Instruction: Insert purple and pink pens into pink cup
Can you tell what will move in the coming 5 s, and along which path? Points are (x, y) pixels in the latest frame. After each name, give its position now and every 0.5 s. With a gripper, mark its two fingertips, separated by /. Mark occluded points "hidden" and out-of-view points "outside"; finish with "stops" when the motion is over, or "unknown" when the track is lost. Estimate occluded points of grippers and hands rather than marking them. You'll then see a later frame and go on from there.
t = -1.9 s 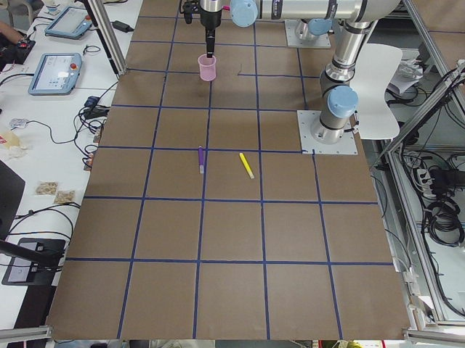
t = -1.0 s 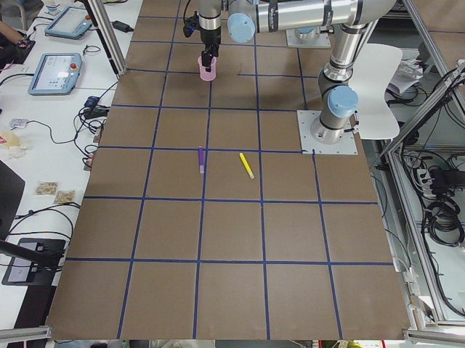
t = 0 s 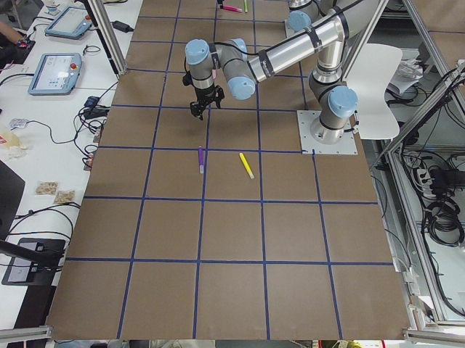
purple pen: (201, 160) (201, 160) (201, 160) (201, 160) (201, 160) (201, 160) (201, 160) (201, 160) (200, 160) (197, 160) (192, 142)
pink pen: (232, 9) (232, 8) (232, 7) (232, 7) hidden hidden hidden (201, 49) (203, 56) (205, 64) (206, 66)
left gripper: (201, 120)/(219, 107) (195, 128)/(214, 119) (189, 136)/(210, 131) (183, 144)/(206, 143) (184, 147)/(206, 146) (186, 148)/(207, 147) (188, 148)/(207, 148) (191, 149)/(206, 148) (195, 149)/(202, 148) (194, 148)/(200, 147) (190, 129)/(195, 129)
right gripper: (221, 9)/(222, 5) (222, 8)/(223, 5) (223, 8)/(224, 5) (225, 7)/(225, 4) outside outside outside (196, 42)/(196, 38) (197, 46)/(196, 41) (194, 42)/(193, 36) outside

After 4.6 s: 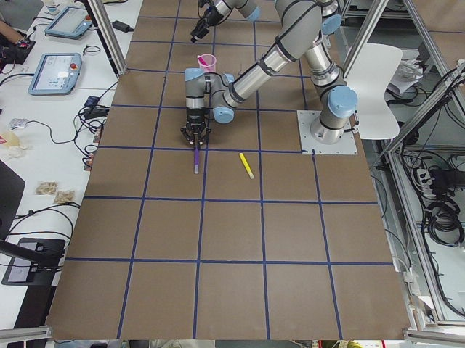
purple pen: (196, 159) (191, 135) (186, 109) (192, 78) (198, 52) (206, 51) (211, 52) (207, 59) (205, 64) stops
left gripper: (194, 147)/(199, 147) (188, 122)/(193, 122) (183, 97)/(188, 97) (188, 67)/(192, 66) (192, 42)/(197, 41) (200, 43)/(204, 41) (203, 45)/(208, 42) (194, 52)/(202, 46) (190, 58)/(200, 50) (197, 65)/(205, 56) (203, 71)/(210, 62)

